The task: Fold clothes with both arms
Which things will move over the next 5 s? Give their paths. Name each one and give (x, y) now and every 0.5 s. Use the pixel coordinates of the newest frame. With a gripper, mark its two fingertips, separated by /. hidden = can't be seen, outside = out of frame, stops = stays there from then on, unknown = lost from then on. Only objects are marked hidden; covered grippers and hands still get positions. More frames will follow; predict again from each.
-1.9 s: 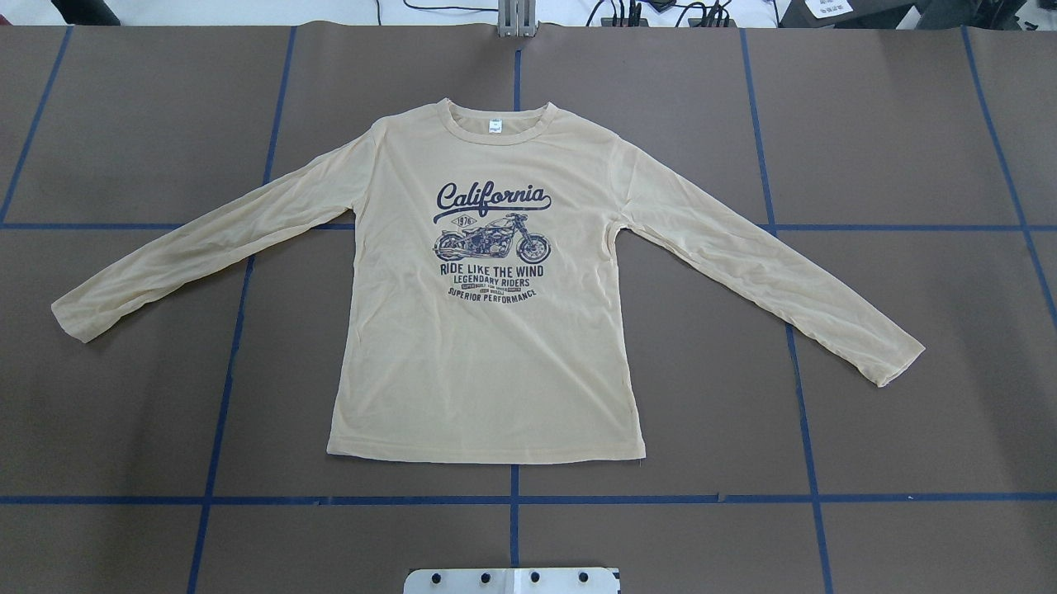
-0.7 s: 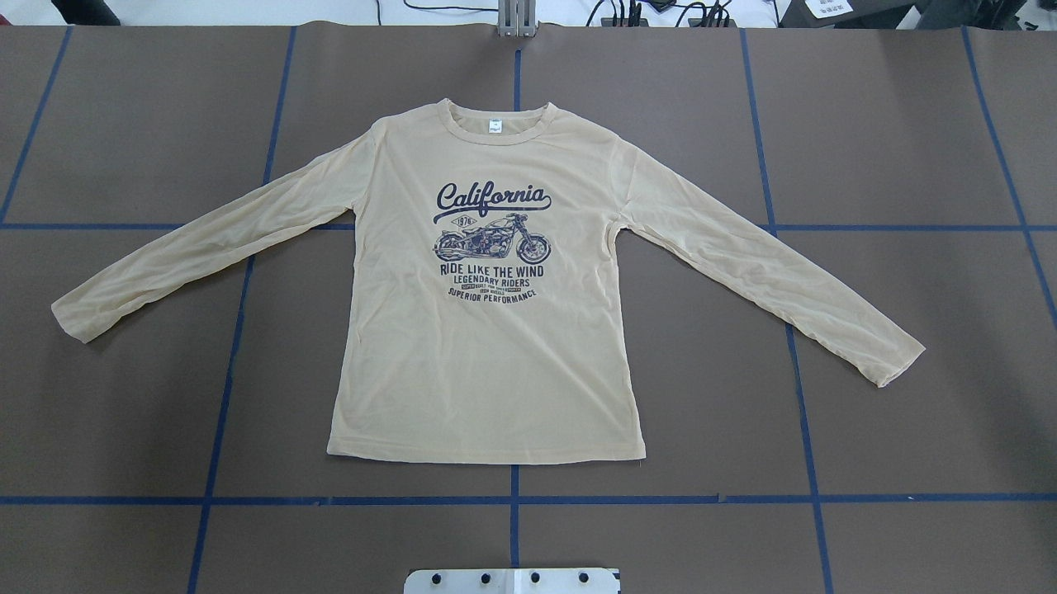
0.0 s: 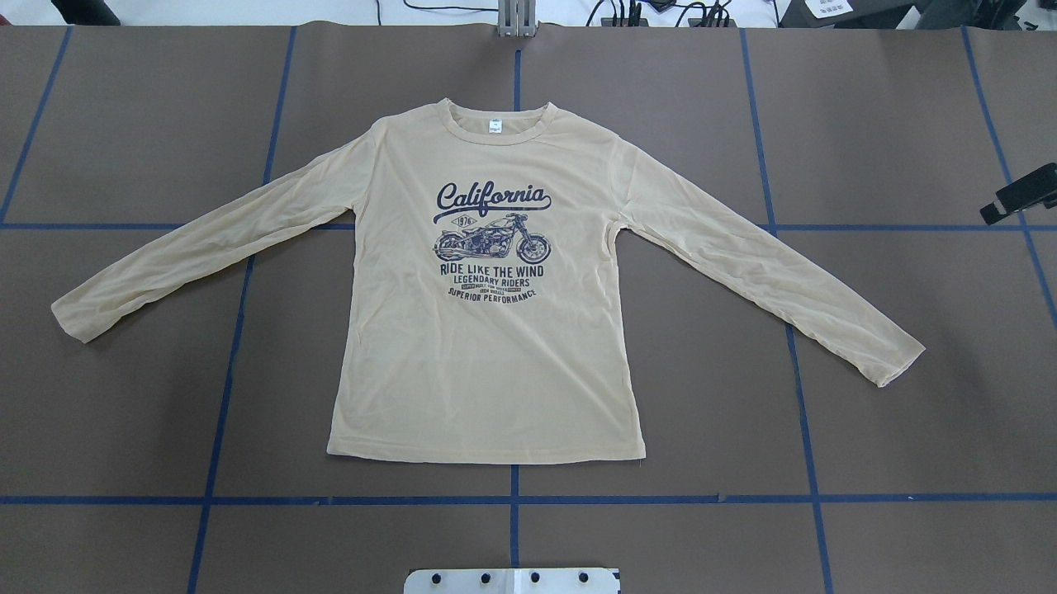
robot's right gripper: (982, 219)/(1036, 203) (879, 245)/(925, 231) (869, 286)/(918, 281) (886, 329)/(936, 322) (886, 345)/(932, 338) (884, 352)/(925, 345) (888, 357)/(925, 351) (893, 357)/(920, 353) (903, 353)/(904, 353) (901, 330)/(902, 330) (811, 255)/(811, 255)

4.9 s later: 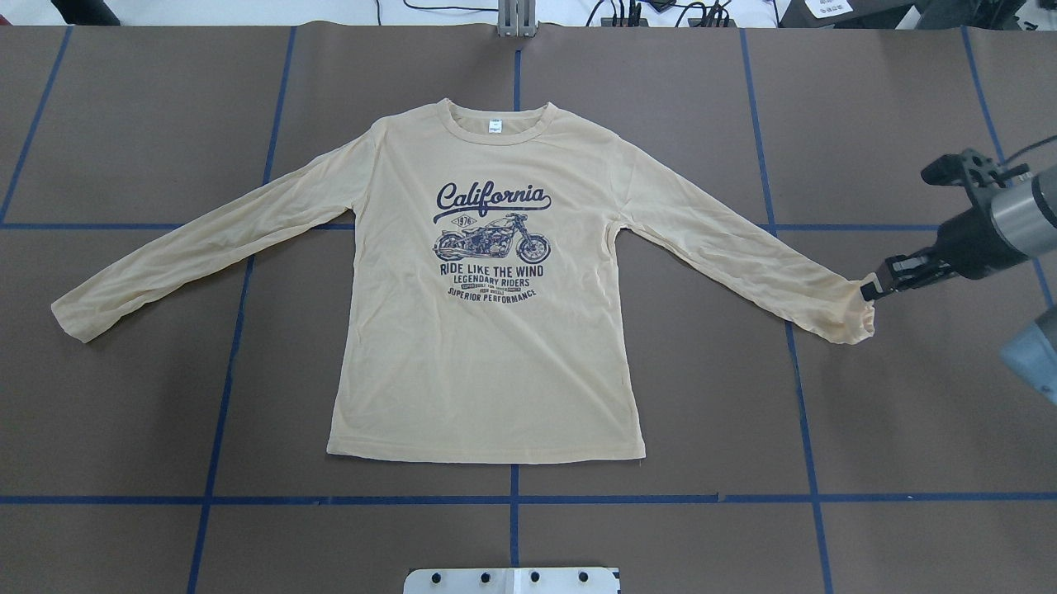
cream long-sleeve shirt: (487, 280) (481, 279) (476, 277) (471, 277) (467, 277) (463, 278) stops
robot's right gripper: (847, 281)/(847, 281) (731, 204)/(731, 204) (653, 152)/(653, 152) (582, 128)/(583, 128) (520, 123)/(521, 123) (470, 115)/(471, 115) (441, 88)/(442, 88) (411, 104)/(412, 104) (386, 113)/(387, 112) (389, 121)/(389, 121) (382, 138)/(382, 138)

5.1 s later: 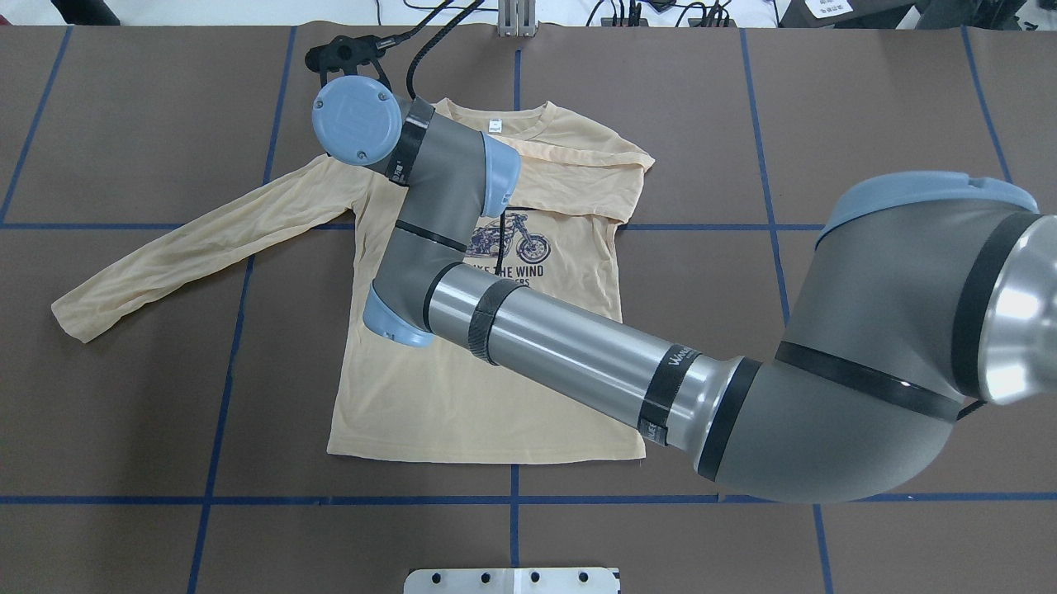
robot's left gripper: outside outside outside outside outside outside (8, 252)/(53, 240) (41, 272)/(88, 260) (45, 286)/(93, 274) (57, 297)/(106, 287) (49, 305)/(98, 296)
robot's right gripper: (378, 137)/(379, 137) (354, 124)/(361, 122) (327, 118)/(380, 106) (322, 105)/(389, 101) (385, 129)/(454, 130) (483, 166)/(552, 170) (570, 185)/(639, 193) (609, 192)/(680, 202) (614, 193)/(685, 204) (617, 194)/(688, 205) (619, 199)/(690, 211)

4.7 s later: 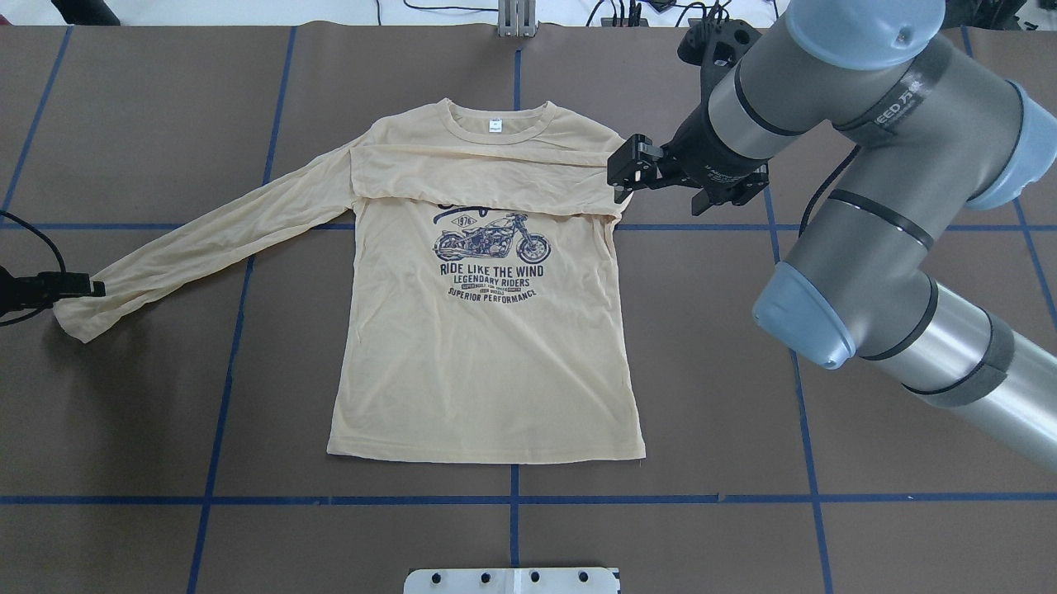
cream long-sleeve shirt: (456, 280) (456, 280) (456, 280) (456, 280) (456, 280) (456, 280) (457, 280) (461, 279) (467, 277) (474, 278) (481, 279)
robot's left gripper: (56, 300)/(104, 291) (46, 307)/(96, 298) (49, 309)/(97, 301) (60, 311)/(99, 304) (77, 309)/(97, 305) (92, 304)/(93, 303) (108, 304)/(109, 304) (151, 245)/(153, 244) (198, 177)/(200, 177) (303, 170)/(304, 169) (401, 187)/(402, 186)
robot's right gripper: (619, 197)/(690, 208) (619, 200)/(690, 212) (619, 200)/(690, 212) (620, 199)/(691, 212) (621, 199)/(691, 212) (622, 199)/(693, 211) (629, 197)/(699, 211) (654, 202)/(724, 217) (678, 203)/(747, 219) (734, 212)/(803, 231) (774, 214)/(843, 235)

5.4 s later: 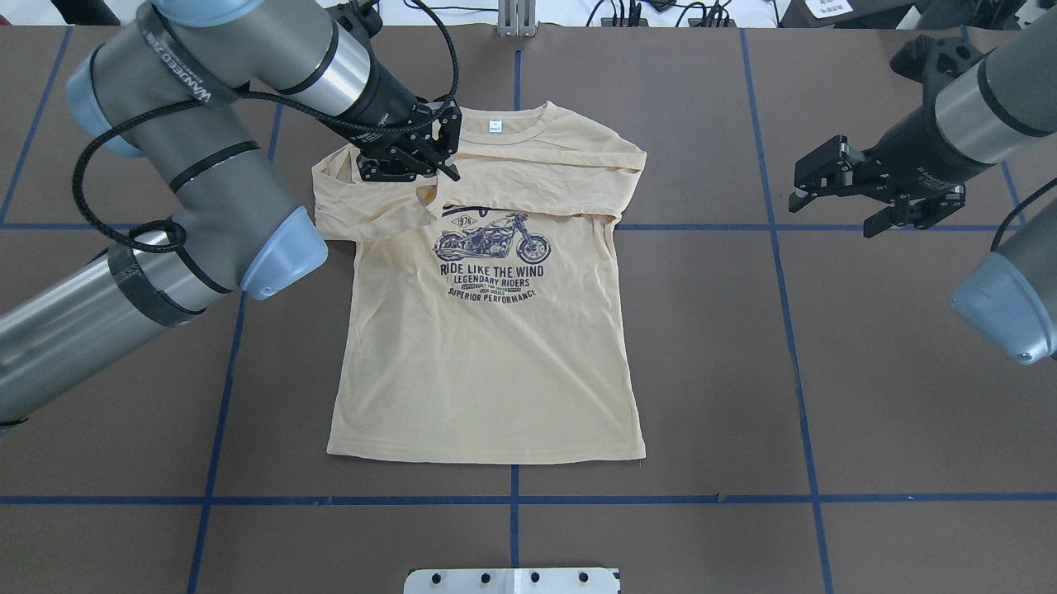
robot's left gripper: (451, 177)/(453, 176) (461, 175)/(463, 174) (420, 170)/(422, 169) (408, 163)/(410, 162) (411, 158)/(413, 156) (436, 141)/(438, 140) (459, 135)/(461, 133) (506, 134)/(508, 133) (540, 173)/(542, 172) (552, 183)/(553, 181) (578, 174)/(579, 172)

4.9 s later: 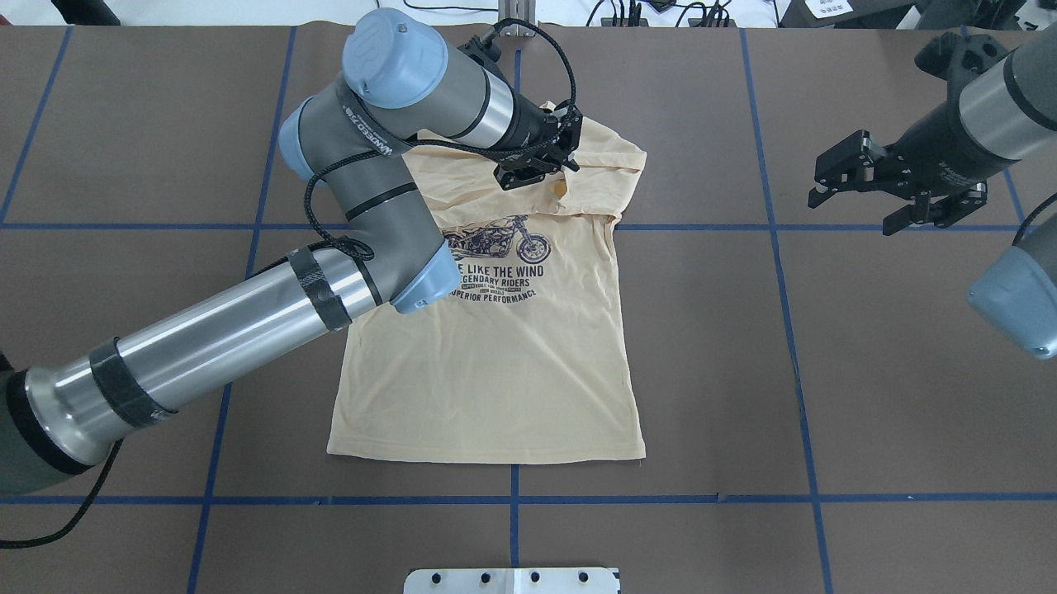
robot's left gripper: (571, 170)/(572, 169) (589, 196)/(590, 195) (594, 211)/(595, 210) (593, 216)/(594, 215) (591, 230)/(625, 202) (573, 244)/(621, 205) (499, 272)/(549, 231) (403, 308)/(452, 272) (336, 333)/(378, 302) (330, 339)/(371, 308) (331, 340)/(372, 309)
robot's right gripper: (812, 202)/(881, 227) (812, 202)/(881, 227) (812, 202)/(881, 227) (812, 202)/(881, 227) (813, 203)/(881, 227) (809, 202)/(877, 227) (754, 231)/(819, 253) (683, 290)/(745, 310) (634, 372)/(694, 387) (616, 430)/(675, 438) (607, 447)/(667, 454)

